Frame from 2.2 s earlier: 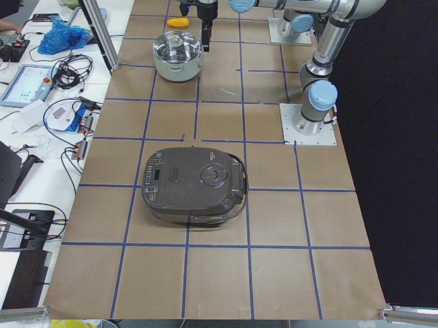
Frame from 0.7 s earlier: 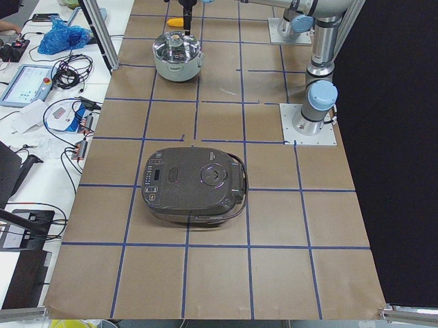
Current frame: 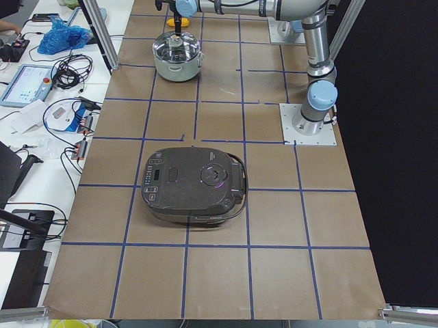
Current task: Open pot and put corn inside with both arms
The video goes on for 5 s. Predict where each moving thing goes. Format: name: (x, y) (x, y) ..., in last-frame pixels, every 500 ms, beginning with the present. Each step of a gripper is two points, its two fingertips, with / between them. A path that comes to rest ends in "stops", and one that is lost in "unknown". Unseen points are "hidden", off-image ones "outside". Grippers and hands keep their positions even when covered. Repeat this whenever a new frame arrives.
glass pot lid: (177, 46) (177, 46) (177, 46) (177, 46) (177, 46) (174, 49) (165, 57) (164, 86) (165, 107) (167, 111) (168, 116)
yellow corn cob: (178, 23) (178, 23) hidden hidden hidden hidden hidden hidden (177, 21) (174, 17) (172, 14)
right gripper: (178, 36)/(178, 29) (176, 40)/(176, 33) (175, 42)/(175, 36) (174, 44)/(174, 38) (173, 45)/(174, 40) (170, 46)/(171, 42) (161, 52)/(161, 48) (161, 81)/(160, 77) (161, 102)/(161, 97) (163, 104)/(163, 98) (165, 106)/(165, 99)

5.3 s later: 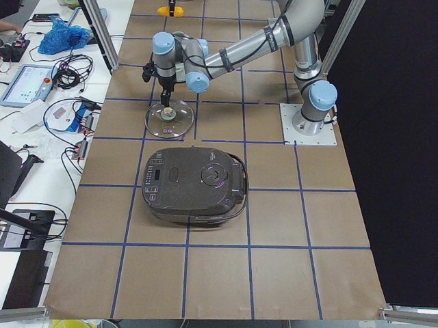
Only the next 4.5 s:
yellow corn cob: (170, 12) (173, 31) (176, 50) (175, 57) stops
right gripper: (166, 107)/(166, 99) (181, 84)/(181, 76) (197, 60)/(196, 52) (202, 53)/(201, 44) stops
left gripper: (172, 16)/(172, 11) (174, 35)/(174, 30) (176, 54)/(176, 49) (177, 60)/(177, 54) outside outside outside outside outside outside

